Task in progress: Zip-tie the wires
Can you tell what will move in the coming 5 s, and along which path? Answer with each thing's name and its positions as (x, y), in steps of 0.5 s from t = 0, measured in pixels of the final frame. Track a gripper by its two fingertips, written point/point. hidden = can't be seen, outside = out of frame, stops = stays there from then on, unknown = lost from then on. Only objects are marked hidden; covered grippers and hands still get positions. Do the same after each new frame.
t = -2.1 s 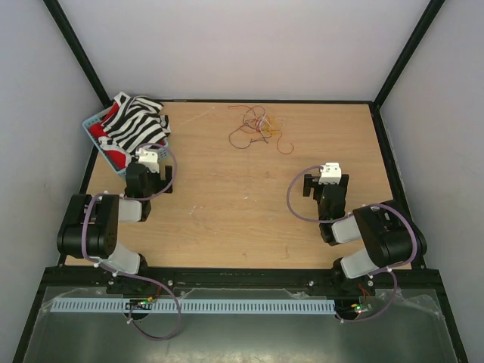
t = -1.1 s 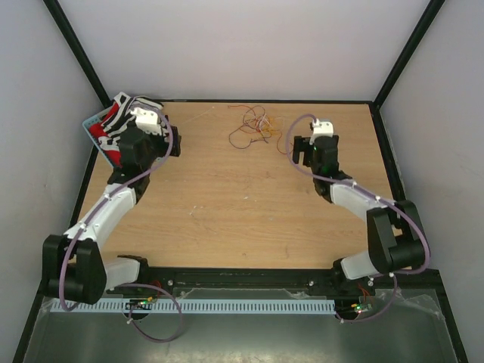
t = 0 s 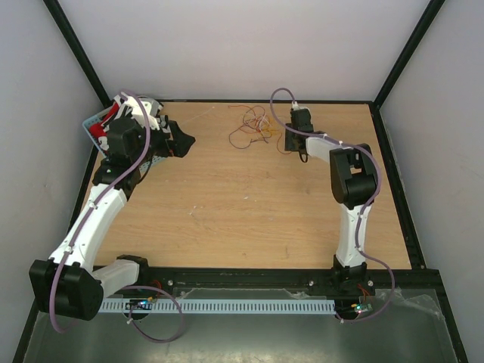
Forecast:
red wire: (261, 129) (262, 128) (262, 127) (260, 128) (259, 129) (259, 129) (259, 129) (259, 128) (259, 126) (256, 122) (255, 120)
robot's left gripper: (170, 135)/(193, 138) (172, 135)/(195, 138) (183, 128)/(203, 132) (231, 125)/(245, 126) (259, 135)/(269, 130) (269, 139)/(276, 135) (274, 140)/(276, 138) (275, 138)/(275, 138) (262, 98)/(262, 97) (257, 93)/(257, 93) (253, 91)/(253, 91)
robot's right gripper: (290, 146)/(299, 146) (293, 145)/(293, 145) (298, 132)/(298, 132) (287, 138)/(287, 138) (275, 140)/(275, 140) (274, 141)/(274, 141) (274, 142)/(274, 142) (273, 143)/(276, 141) (268, 147)/(288, 138) (256, 140)/(274, 134) (254, 123)/(258, 121)

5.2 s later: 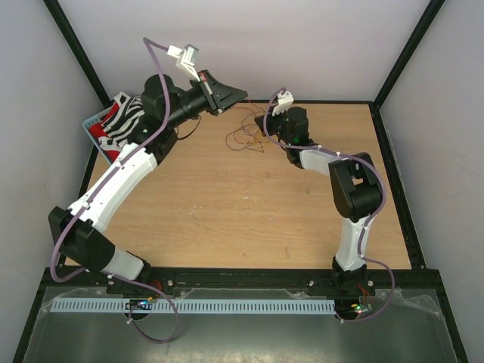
red wire: (254, 119) (257, 96) (263, 68) (256, 82) (246, 107) (232, 140) (227, 154) (227, 154) (227, 152) (228, 142) (232, 132)
white wire: (253, 128) (258, 125) (265, 124) (264, 125) (261, 127) (256, 129) (253, 131) (253, 132) (254, 131) (255, 128) (256, 128)
robot's left gripper: (244, 91)/(245, 91) (207, 102)/(207, 102) (208, 96)/(209, 96) (192, 108)/(193, 108) (146, 132)/(146, 132) (149, 139)/(149, 139) (149, 140)/(150, 140) (150, 141)/(151, 140) (151, 141)/(151, 141) (150, 142)/(150, 141) (151, 145)/(152, 144)
robot's right gripper: (257, 118)/(257, 118) (281, 70)/(281, 70) (306, 38)/(306, 38) (314, 66)/(318, 65) (329, 59)/(336, 58) (287, 102)/(296, 100) (255, 123)/(263, 125) (255, 132)/(263, 134) (257, 136)/(259, 136) (265, 116)/(265, 116) (289, 39)/(289, 39)

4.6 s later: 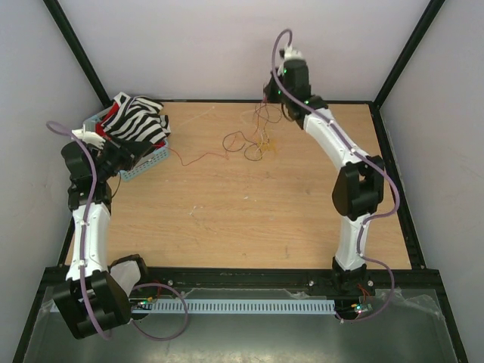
red wire: (228, 140) (234, 130) (237, 151) (242, 172) (250, 184) (258, 196) (258, 198) (257, 197) (257, 196) (256, 193) (256, 189)
yellow wire: (265, 136) (265, 130) (265, 126) stops
white wire: (255, 128) (256, 128) (256, 134) stops
robot's left gripper: (150, 143)/(151, 143) (152, 145)/(152, 145) (159, 147)/(160, 147) (167, 151)/(167, 150) (165, 169)/(165, 169) (163, 199)/(163, 198) (154, 205)/(154, 204) (148, 202)/(148, 202) (145, 201)/(146, 201) (154, 198)/(154, 198) (151, 200)/(153, 197)
robot's right gripper: (268, 90)/(268, 90) (292, 40)/(292, 40) (287, 130)/(287, 130) (309, 128)/(309, 128) (362, 150)/(362, 150) (361, 176)/(361, 176) (358, 183)/(358, 183) (369, 183)/(369, 183) (369, 181)/(369, 181) (355, 176)/(360, 176) (349, 172)/(366, 175)

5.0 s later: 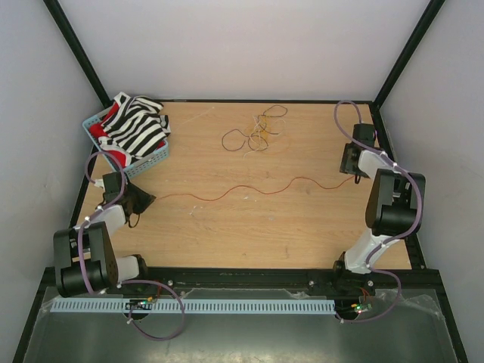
red wire: (256, 189) (283, 184) (285, 184) (284, 184) (282, 184) (266, 184) (258, 184) (276, 184) (284, 185) (290, 185) (292, 185)
robot's left gripper: (151, 200)/(153, 197) (144, 200)/(151, 190) (185, 170)/(197, 165) (208, 180)/(218, 180) (209, 180)/(212, 181) (184, 185)/(184, 185) (166, 191)/(167, 191) (169, 190)/(172, 188) (173, 189)/(183, 186) (177, 168)/(196, 165) (173, 156)/(193, 156)
robot's right gripper: (349, 172)/(366, 175) (345, 160)/(369, 166) (325, 154)/(347, 158) (324, 155)/(346, 159) (325, 156)/(347, 160) (325, 157)/(348, 161) (324, 157)/(346, 160) (323, 157)/(345, 160) (319, 155)/(341, 160) (297, 140)/(316, 144) (281, 142)/(298, 143)

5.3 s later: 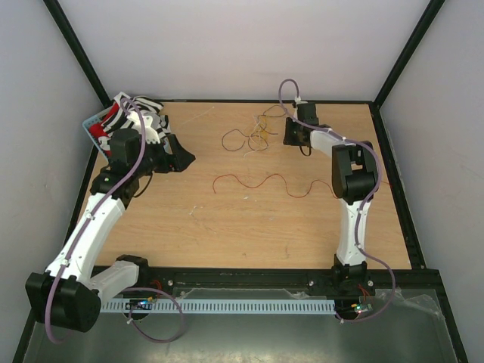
yellow wire: (267, 124) (271, 117) (276, 79) (269, 62) (274, 60) (281, 58) (294, 50) (322, 53) (313, 68) (284, 86) (282, 89)
dark purple wire: (254, 132) (254, 132) (279, 143) (272, 144) (272, 146) (272, 147) (262, 147) (257, 147) stops
white wire: (256, 137) (259, 137) (270, 141) (265, 137) (267, 137) (271, 138) (266, 144) (261, 147) stops
robot's left gripper: (173, 156)/(193, 156) (170, 144)/(190, 142) (181, 112)/(197, 112) (216, 114)/(232, 116) (254, 110)/(270, 117) (268, 110)/(284, 117) (260, 122)/(272, 125) (211, 122)/(223, 120) (206, 109)/(223, 104) (203, 121)/(217, 121) (235, 154)/(247, 164)
robot's right gripper: (285, 141)/(293, 142) (295, 118)/(295, 118) (297, 36)/(297, 36) (290, 23)/(290, 23) (295, 21)/(295, 21) (305, 23)/(305, 23) (328, 19)/(328, 19) (373, 27)/(373, 27) (335, 50)/(335, 50) (315, 58)/(315, 58) (314, 58)/(314, 58)

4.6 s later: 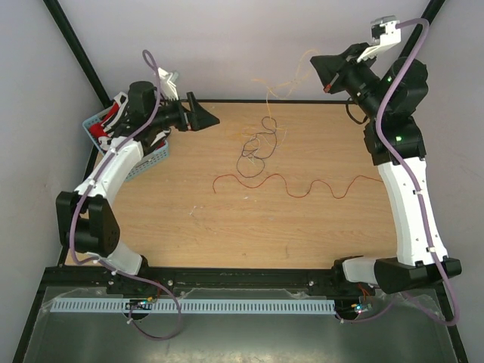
red wire: (293, 185) (293, 185) (293, 185) (293, 185) (293, 185) (291, 185) (289, 185) (288, 185) (288, 185) (288, 185) (282, 186)
yellow wire: (283, 87) (282, 90) (281, 94) (279, 96) (272, 101) (263, 117) (269, 141) (272, 155) (272, 157) stops
robot's left gripper: (205, 121)/(219, 120) (237, 155)/(249, 169) (235, 145)/(248, 165) (257, 156)/(263, 172) (255, 164)/(255, 164) (192, 130)/(193, 130) (224, 160)/(224, 160) (220, 177)/(221, 178) (218, 182)/(219, 182) (217, 182)/(218, 182) (199, 184)/(200, 184)
robot's right gripper: (315, 57)/(315, 57) (314, 58)/(314, 58) (318, 59)/(318, 59) (315, 64)/(315, 64) (326, 67)/(326, 67) (333, 120)/(333, 120) (373, 140)/(373, 140) (365, 152)/(365, 152) (351, 163)/(353, 162) (338, 147)/(352, 145) (333, 143)/(347, 141)

